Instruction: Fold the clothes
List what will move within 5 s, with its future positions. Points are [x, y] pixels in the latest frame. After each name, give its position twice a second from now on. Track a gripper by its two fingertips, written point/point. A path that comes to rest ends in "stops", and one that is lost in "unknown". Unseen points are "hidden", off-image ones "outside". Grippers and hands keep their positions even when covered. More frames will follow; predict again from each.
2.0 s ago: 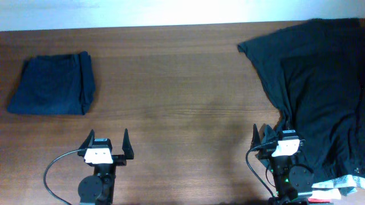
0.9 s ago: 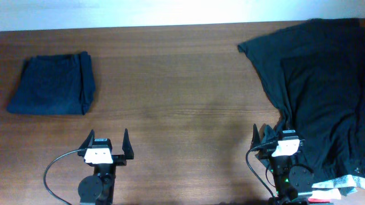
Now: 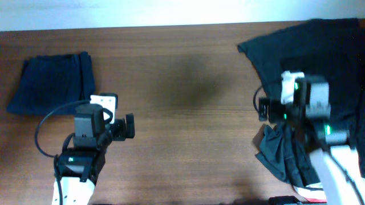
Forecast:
black shorts: [325, 115] [325, 115] [325, 115] [325, 115] [325, 115] [325, 115] [319, 112] [271, 103] [258, 101] [257, 101] [223, 102]
dark Nike T-shirt: [317, 100] [317, 100] [317, 100] [317, 100] [317, 100] [317, 100] [317, 100] [311, 100] stops
robot's left gripper: [101, 116]/[131, 117] [101, 113]/[131, 114] [101, 113]/[131, 114] [101, 113]/[131, 114] [101, 113]/[131, 114] [101, 113]/[131, 114] [101, 113]/[131, 114] [101, 113]/[132, 114] [158, 122]/[181, 124] [230, 151]/[244, 149] [210, 124]/[210, 124]
robot's right gripper: [261, 102]/[293, 100] [292, 97]/[307, 102] [286, 88]/[299, 92] [287, 90]/[295, 93] [288, 84]/[297, 87] [291, 83]/[293, 84] [286, 70]/[287, 70] [188, 59]/[211, 61] [282, 105]/[309, 118] [291, 108]/[318, 123] [291, 107]/[318, 122]

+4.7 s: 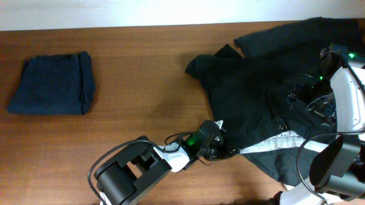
black shorts: [257, 101] [201, 103] [168, 103] [167, 102] [167, 102] [168, 102] [168, 102] [169, 102] [174, 98] [179, 97] [180, 97]
dark Nike T-shirt: [308, 100] [308, 100] [308, 100] [311, 99] [314, 99] [314, 100] [318, 103] [322, 105] stops
robot's left gripper: [238, 152]/[240, 152] [141, 114]/[141, 114] [86, 118]/[106, 102] [153, 159]/[169, 155] [140, 178]/[165, 173] [126, 170]/[149, 157] [129, 159]/[151, 145] [133, 155]/[153, 141] [136, 131]/[137, 130] [117, 127]/[118, 126] [111, 128]/[125, 120]
robot's right gripper: [291, 108]/[318, 123] [291, 107]/[318, 121] [278, 103]/[305, 115] [257, 138]/[260, 139] [303, 121]/[306, 124] [265, 74]/[270, 74] [308, 83]/[314, 87] [255, 93]/[263, 95] [267, 119]/[267, 119] [260, 120]/[260, 120] [237, 65]/[254, 68]

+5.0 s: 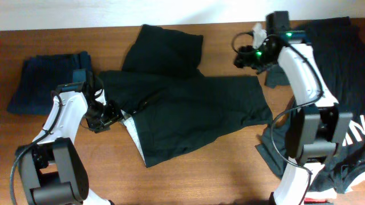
black shorts: [180, 97] [191, 94] [203, 91] [205, 91] [205, 92] [203, 93] [186, 103] [177, 107] [176, 106] stops
robot's left gripper: [111, 128]/[125, 120] [114, 126]/[128, 119] [113, 119]/[127, 112] [135, 134]/[154, 126] [163, 153]/[176, 139] [158, 156]/[158, 155] [119, 156]/[119, 156] stops
robot's right gripper: [233, 62]/[250, 63] [190, 53]/[205, 52] [242, 55]/[243, 55] [276, 79]/[302, 91] [275, 90]/[302, 103] [271, 102]/[298, 114] [238, 144]/[257, 156] [236, 120]/[241, 121] [232, 101]/[235, 101] [244, 119]/[248, 119] [237, 122]/[259, 129]

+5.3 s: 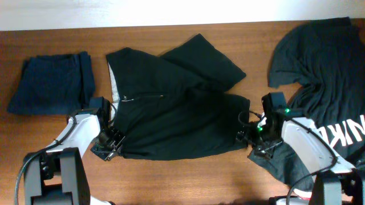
robot's left gripper: [118, 155]/[119, 154] [119, 154]/[119, 154] [110, 155]/[110, 155] [110, 136]/[110, 136] [108, 123]/[108, 123] [96, 126]/[108, 113] [112, 128]/[123, 121] [110, 127]/[124, 118] [111, 141]/[129, 128] [121, 134]/[123, 133] [107, 122]/[108, 122]
robot's right gripper: [235, 141]/[254, 154] [241, 150]/[242, 150] [271, 129]/[271, 129] [260, 70]/[261, 70] [225, 57]/[226, 57] [234, 70]/[244, 72] [210, 57]/[213, 57] [219, 60]/[225, 62] [236, 100]/[244, 100] [254, 111]/[257, 111] [231, 94]/[233, 94]

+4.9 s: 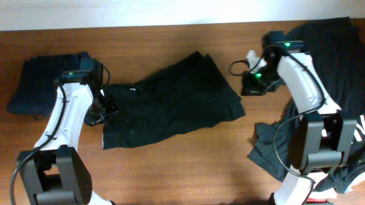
black shorts: [175, 105] [171, 108] [165, 114] [178, 112] [188, 112] [190, 112] [190, 112] [194, 115] [198, 118] [193, 117] [153, 100]
robot's left gripper: [109, 122]/[109, 122] [122, 113]/[122, 113] [123, 97]/[123, 97] [133, 92]/[133, 92] [189, 96]/[189, 97] [166, 66]/[180, 65] [153, 87]/[165, 85] [143, 120]/[154, 119] [159, 98]/[179, 95] [186, 110]/[186, 110] [142, 93]/[142, 93]
robot's right gripper: [240, 94]/[242, 94] [169, 119]/[170, 118] [163, 128]/[167, 127] [222, 114]/[226, 114] [221, 115]/[226, 114] [243, 94]/[248, 94] [205, 115]/[209, 114] [226, 119]/[232, 119] [233, 98]/[238, 98] [239, 102]/[245, 101] [258, 101]/[264, 101]

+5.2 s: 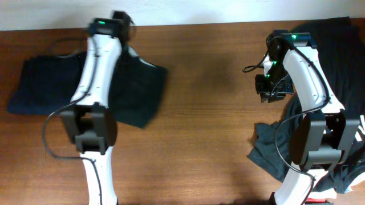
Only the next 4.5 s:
black shorts: [128, 88] [65, 68] [56, 76] stops
robot's left gripper: [105, 72]/[105, 72] [31, 56]/[31, 56] [12, 68]/[39, 59] [97, 78]/[124, 74] [111, 112]/[139, 111] [91, 125]/[125, 126] [86, 128]/[122, 130] stops
robot's right gripper: [262, 101]/[268, 102] [263, 102]/[269, 102] [263, 103]/[269, 103] [241, 107]/[266, 110] [243, 119]/[269, 120] [257, 130]/[288, 127] [255, 129]/[285, 127] [269, 130]/[305, 124] [259, 121]/[291, 116] [255, 126]/[286, 122]

